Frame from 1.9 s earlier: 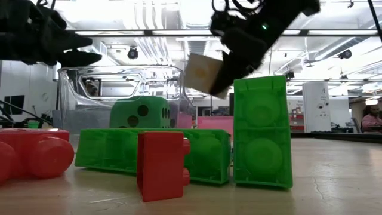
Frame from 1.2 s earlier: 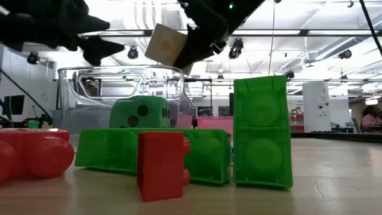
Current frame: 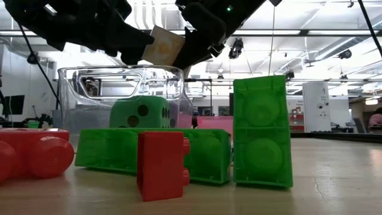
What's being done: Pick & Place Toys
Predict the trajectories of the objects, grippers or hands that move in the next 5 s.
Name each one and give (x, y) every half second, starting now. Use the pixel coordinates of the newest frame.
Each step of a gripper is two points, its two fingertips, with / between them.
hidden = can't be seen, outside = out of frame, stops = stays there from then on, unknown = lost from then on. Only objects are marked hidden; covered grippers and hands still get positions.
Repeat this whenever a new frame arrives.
tan box with orange mark: (167, 51) (168, 53) (168, 55) (159, 54) (149, 53) (132, 60) (116, 70) (109, 84) (104, 96) hidden hidden
robot's left gripper: (161, 52)/(153, 41) (158, 49)/(156, 46) (157, 52)/(155, 49) (150, 49)/(148, 46) (139, 44)/(137, 42) (122, 55)/(121, 54) (104, 65)/(104, 64) (97, 71)/(99, 70) (97, 93)/(100, 93) (95, 113)/(98, 113) (95, 106)/(106, 106)
robot's right gripper: (173, 70)/(174, 70) (172, 70)/(174, 70) (169, 67)/(174, 69) (171, 60)/(176, 63) outside outside/(232, 15) (231, 10)/(225, 23) stops

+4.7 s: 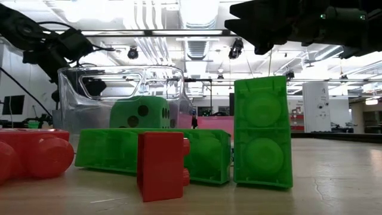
robot's left gripper: (94, 113)/(101, 113) (99, 99)/(110, 97) (119, 82)/(118, 70) (121, 66)/(110, 52) (116, 59)/(98, 43) (117, 64)/(101, 50) (118, 68)/(102, 54) stops
robot's right gripper: (229, 11)/(224, 24) (229, 12)/(224, 25) (228, 21)/(224, 33) (217, 64)/(214, 72) (227, 103)/(222, 109) (234, 154)/(227, 152) (246, 139)/(244, 131) (246, 108)/(243, 107) (249, 118)/(244, 116) (259, 127)/(254, 123) (278, 139)/(267, 133)

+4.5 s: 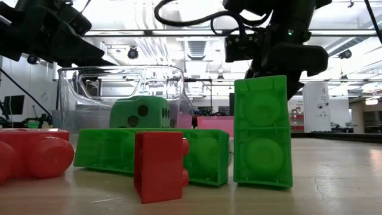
robot's right gripper: (259, 127)/(254, 123) (278, 139)/(267, 133) (266, 134)/(256, 127) (257, 133)/(244, 126) (258, 156)/(241, 145) (251, 151)/(240, 143) (248, 139)/(247, 138) (250, 132)/(250, 132) (253, 127)/(246, 124) (255, 131)/(245, 126) (259, 153)/(247, 144)

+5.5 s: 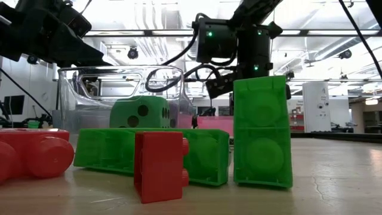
playing card box: (240, 143) (240, 143) (240, 143) (257, 143) (273, 143) (276, 143) (280, 132) (280, 130) (279, 129) (263, 102) (219, 52)
robot's left gripper: (117, 70)/(102, 57) (118, 70)/(102, 57) (117, 70)/(102, 56) (117, 70)/(102, 57) (117, 70)/(102, 56) (117, 70)/(102, 56) (118, 69)/(102, 56) (118, 69)/(102, 56) (118, 69)/(102, 56) (118, 69)/(102, 56) (121, 62)/(107, 50)
robot's right gripper: (257, 158)/(248, 149) (235, 124)/(240, 124) (213, 139)/(232, 138) (217, 154)/(235, 148) (262, 150)/(269, 139) (259, 133)/(271, 128) (256, 156)/(271, 149) (260, 163)/(273, 154) (259, 153)/(260, 152) (253, 136)/(254, 135) (188, 33)/(189, 35)

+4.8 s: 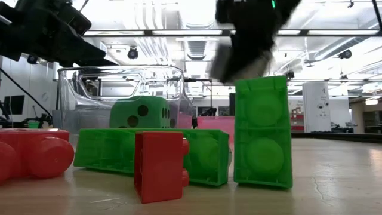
playing card box: (240, 63) (187, 34) (158, 20) (141, 22) (140, 23) (140, 23) (140, 24) (140, 27) (140, 30) (138, 35) (135, 41)
robot's left gripper: (119, 67)/(105, 55) (122, 55)/(110, 43) (119, 55)/(111, 41) (126, 51)/(117, 34) (138, 47)/(127, 29) (144, 46)/(136, 33) (141, 42)/(139, 39) (141, 46)/(139, 43) (139, 50)/(137, 47) (136, 52)/(134, 49) (133, 59)/(132, 57)
robot's right gripper: (224, 85)/(225, 86) (158, 11)/(159, 14) (139, 12)/(141, 14) (123, 14)/(125, 17) (122, 14)/(124, 16) (121, 12)/(123, 15) (122, 13)/(123, 16) (119, 10)/(125, 22) (129, 3)/(137, 21) (191, 9)/(189, 28) (248, 11)/(238, 33)

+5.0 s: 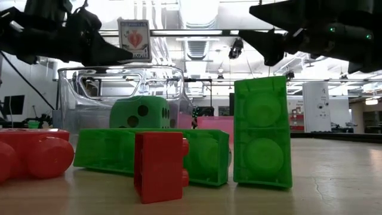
playing card box: (135, 41) (126, 61) (117, 81) (107, 101) hidden hidden hidden hidden hidden hidden hidden
robot's left gripper: (133, 59)/(132, 57) (126, 84)/(127, 83) (111, 104)/(113, 103) (104, 109)/(107, 109) (100, 110)/(111, 108) (109, 101)/(118, 96) (113, 96)/(116, 90) (105, 104)/(106, 100) (101, 124)/(100, 125) (100, 125)/(101, 127) (98, 134)/(99, 135)

